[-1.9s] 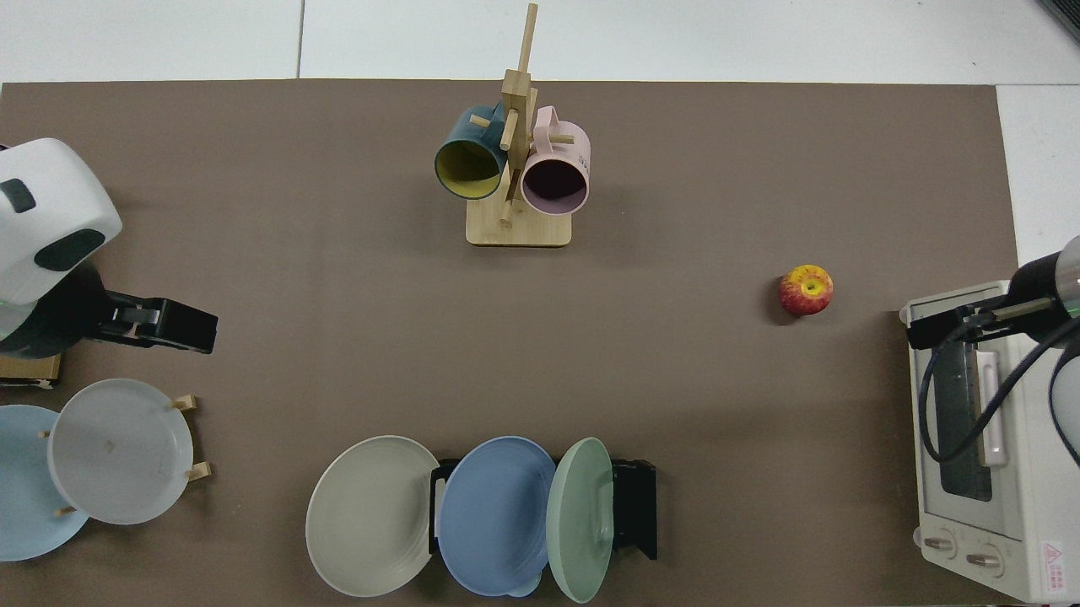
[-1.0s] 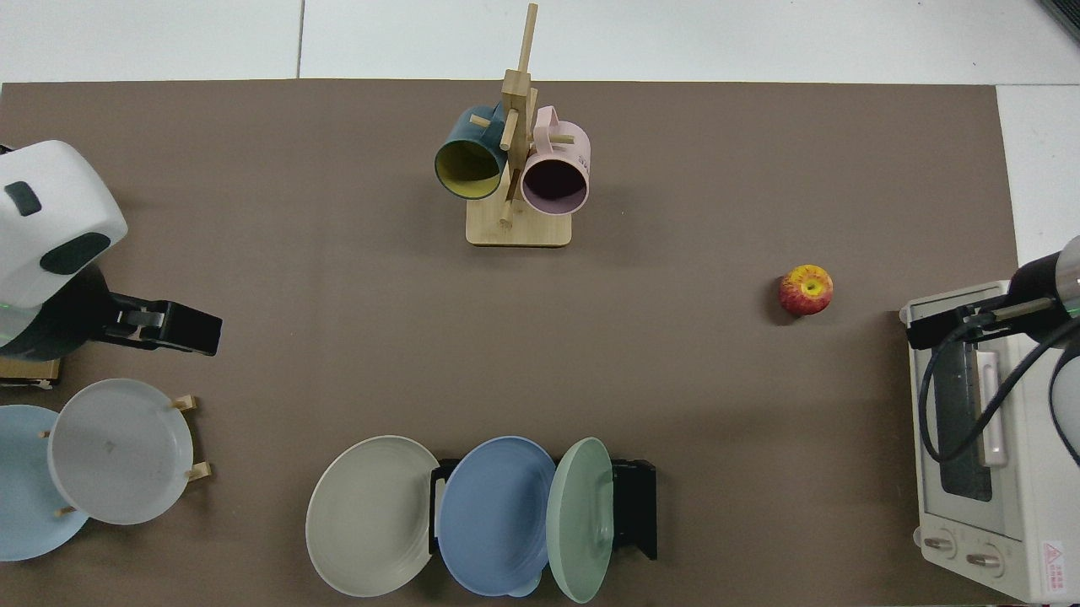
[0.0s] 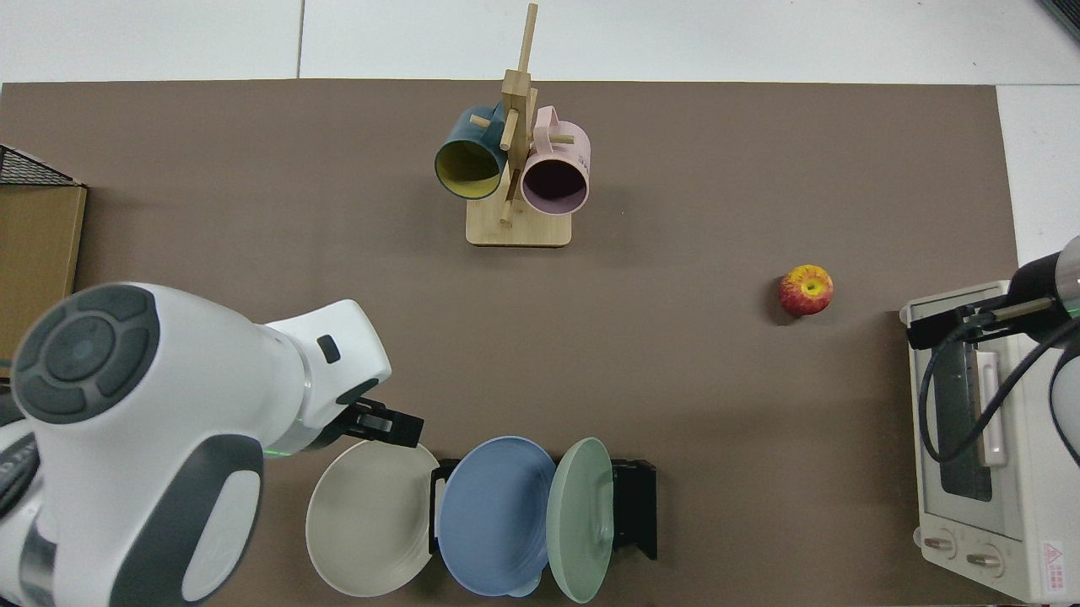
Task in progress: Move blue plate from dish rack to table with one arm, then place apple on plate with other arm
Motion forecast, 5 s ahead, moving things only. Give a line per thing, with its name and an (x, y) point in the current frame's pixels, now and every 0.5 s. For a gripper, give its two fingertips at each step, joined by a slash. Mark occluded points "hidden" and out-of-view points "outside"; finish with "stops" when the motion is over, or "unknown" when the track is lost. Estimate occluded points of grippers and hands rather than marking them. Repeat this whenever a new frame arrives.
blue plate: (498, 516) (498, 516) (498, 516) (500, 516) (502, 511) (474, 457) (434, 369) (430, 314) (459, 326) (487, 333) (521, 342)
robot's left gripper: (401, 427)/(323, 406) (450, 483)/(381, 462) (492, 504)/(428, 484) (516, 513)/(452, 498) (490, 500)/(476, 497) (450, 451)/(439, 449) (403, 352)/(394, 352) (402, 298)/(394, 300) (434, 313)/(427, 314) (461, 318)/(454, 318) (482, 316)/(449, 314)
robot's right gripper: (999, 323)/(917, 339) (999, 323)/(917, 339) (999, 323)/(917, 339) (999, 323)/(918, 339) (990, 318)/(909, 336) (939, 294)/(866, 310) (892, 275)/(828, 288) (861, 276)/(801, 289) (855, 265)/(795, 279) (839, 266)/(781, 279) (834, 281)/(777, 295)

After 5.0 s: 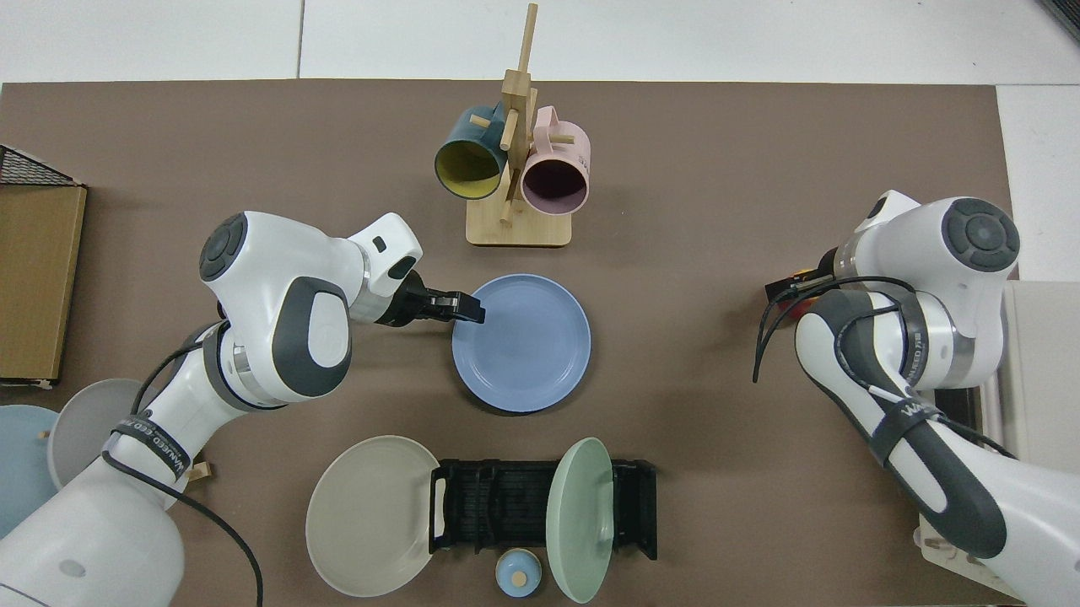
red-yellow apple: (803, 293) (802, 293) (772, 273) (676, 276) (559, 328) (521, 358) stops
robot's left gripper: (482, 316)/(452, 315) (457, 301)/(401, 296) (390, 296)/(323, 281) (317, 326)/(233, 310) (262, 341)/(168, 323) (255, 338)/(161, 323) (243, 309)/(146, 294) (225, 314)/(126, 299) (212, 347)/(112, 332) (204, 347)/(102, 333) (203, 347)/(101, 333)
robot's right gripper: (834, 281)/(777, 294) (824, 283)/(770, 298) (807, 265)/(762, 279) (692, 268)/(641, 268) (583, 324)/(532, 319) (543, 364)/(493, 357) (539, 372)/(491, 365) (540, 361)/(492, 353) (539, 358)/(492, 350) (557, 347)/(497, 341) (679, 298)/(610, 294)

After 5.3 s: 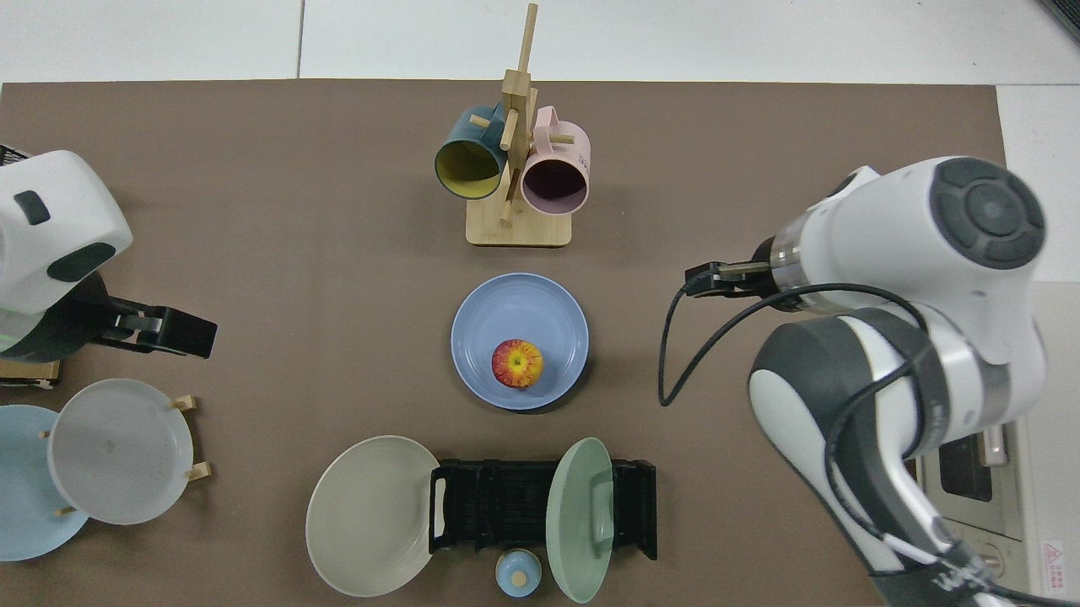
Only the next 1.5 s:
robot's right gripper: (775, 289)/(702, 290) (942, 299)/(870, 310) (1023, 288)/(941, 303) (1018, 289)/(936, 299)

